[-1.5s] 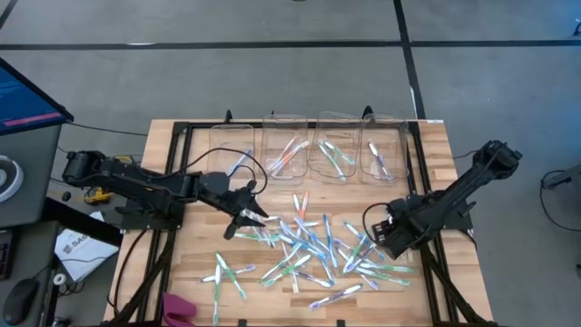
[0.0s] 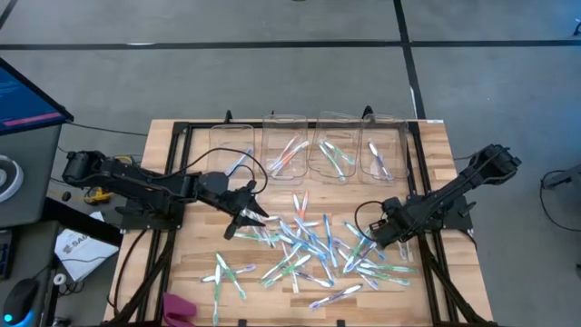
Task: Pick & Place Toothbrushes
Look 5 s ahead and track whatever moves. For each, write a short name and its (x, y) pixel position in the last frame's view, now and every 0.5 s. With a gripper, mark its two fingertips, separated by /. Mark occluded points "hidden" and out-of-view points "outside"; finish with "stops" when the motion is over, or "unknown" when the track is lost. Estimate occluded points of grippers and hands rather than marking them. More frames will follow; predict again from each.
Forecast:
purple and white toothbrush: (398, 237) (398, 237) (398, 237) (398, 237) (398, 237) (401, 231) (402, 219) (403, 184) (398, 162) (390, 156) (386, 156)
robot's right gripper: (388, 227)/(400, 223) (387, 227)/(399, 223) (387, 226)/(396, 223) (389, 226)/(391, 225) (390, 224)/(390, 224) (393, 218)/(393, 218) (385, 200)/(385, 200) (393, 164)/(393, 164) (387, 144)/(387, 144) (383, 142)/(383, 142) (379, 147)/(379, 147)

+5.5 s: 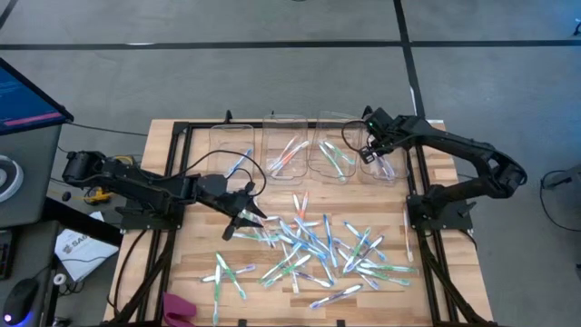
robot's left gripper: (267, 219)/(263, 227) (267, 219)/(263, 227) (267, 219)/(264, 226) (267, 219)/(264, 226) (268, 218)/(265, 226) (268, 218)/(265, 225) (269, 218)/(266, 225) (268, 219)/(265, 226) (259, 240)/(254, 247) (261, 237)/(256, 245) (264, 234)/(258, 248)
robot's right gripper: (377, 148)/(377, 148) (379, 147)/(379, 147) (379, 146)/(379, 146) (374, 147)/(381, 141) (378, 151)/(389, 142) (370, 173)/(377, 163) (368, 220)/(363, 200) (326, 177)/(334, 163) (303, 201)/(310, 187) (329, 195)/(340, 184) (343, 215)/(353, 203)

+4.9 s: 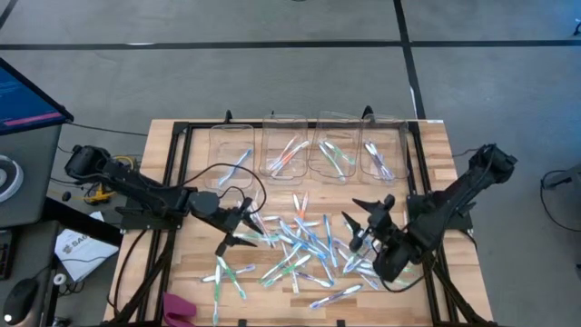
robot's left gripper: (263, 235)/(258, 247) (265, 233)/(257, 249) (254, 248)/(244, 264) (257, 242)/(249, 258) (251, 239)/(246, 252) (241, 231)/(238, 243) (234, 229)/(232, 240) (234, 230)/(233, 238) (234, 235)/(234, 236) (237, 242)/(237, 243) (238, 244)/(238, 245)
robot's right gripper: (342, 212)/(352, 200) (350, 218)/(359, 207) (348, 224)/(357, 213) (347, 227)/(355, 216) (345, 225)/(354, 214) stops

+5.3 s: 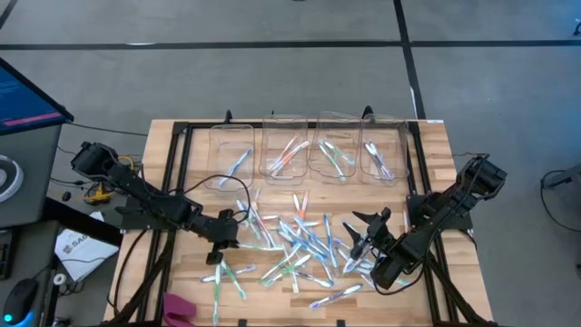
green and white toothbrush: (261, 247) (265, 252) (276, 250) (283, 255) (289, 241) (294, 230) (296, 226) stops
robot's left gripper: (238, 246)/(238, 247) (243, 251)/(242, 252) (255, 249)/(255, 250) (264, 250)/(263, 251) (269, 237)/(268, 238) (277, 231)/(277, 232) (282, 228)/(282, 229) (282, 228)/(282, 229) (282, 228)/(282, 229) (282, 228)/(282, 230) (281, 226)/(280, 236)
robot's right gripper: (344, 223)/(352, 212) (344, 223)/(352, 213) (342, 221)/(351, 211) (335, 221)/(344, 211) (322, 225)/(331, 213) (310, 225)/(317, 212) (303, 238)/(307, 222) (292, 241)/(293, 224) (290, 230)/(290, 225) (290, 230)/(290, 229) (295, 233)/(295, 232)

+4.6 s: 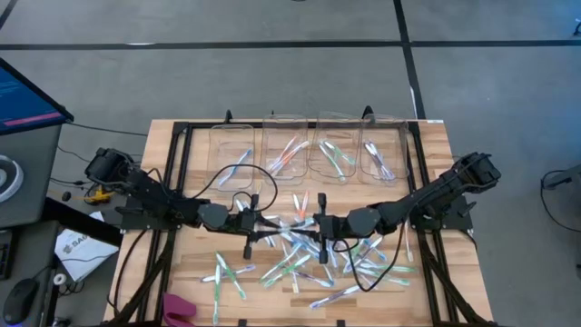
green and white toothbrush: (295, 228) (306, 223) (336, 193) (342, 153) (342, 148) (343, 144) (333, 144) stops
robot's left gripper: (282, 227)/(282, 231) (280, 226)/(279, 237) (279, 228)/(277, 243) (279, 228)/(277, 243) (277, 229)/(274, 243) (276, 228)/(274, 242) (276, 228)/(274, 242) (274, 230)/(271, 245) (264, 231)/(260, 245) stops
robot's right gripper: (291, 230)/(291, 229) (299, 230)/(299, 229) (322, 195)/(323, 194) (338, 144)/(339, 143) (338, 134)/(338, 132) (341, 133)/(343, 130) (336, 136)/(339, 128) (335, 154)/(340, 143) (341, 224)/(343, 214) (332, 244)/(333, 234) (331, 226)/(336, 218)

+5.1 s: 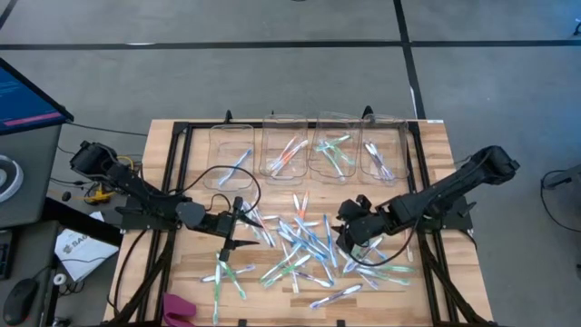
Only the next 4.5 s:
blue and white toothbrush: (330, 241) (330, 241) (330, 241) (331, 241) (333, 241) (335, 237) (338, 235) (347, 228) (347, 228) (350, 235)
robot's left gripper: (263, 229)/(260, 243) (262, 229)/(259, 243) (262, 229)/(259, 243) (262, 229)/(259, 243) (262, 229)/(259, 243) (262, 229)/(259, 243) (262, 229)/(259, 243) (262, 229)/(259, 243) (265, 223)/(263, 237) (283, 227)/(280, 241)
robot's right gripper: (332, 227)/(336, 218) (332, 227)/(337, 218) (330, 227)/(334, 219) (325, 230)/(329, 223) (323, 233)/(327, 226) (326, 231)/(326, 229) (336, 226)/(337, 225) (339, 221)/(339, 221) (334, 222)/(334, 221) (335, 230)/(336, 229)

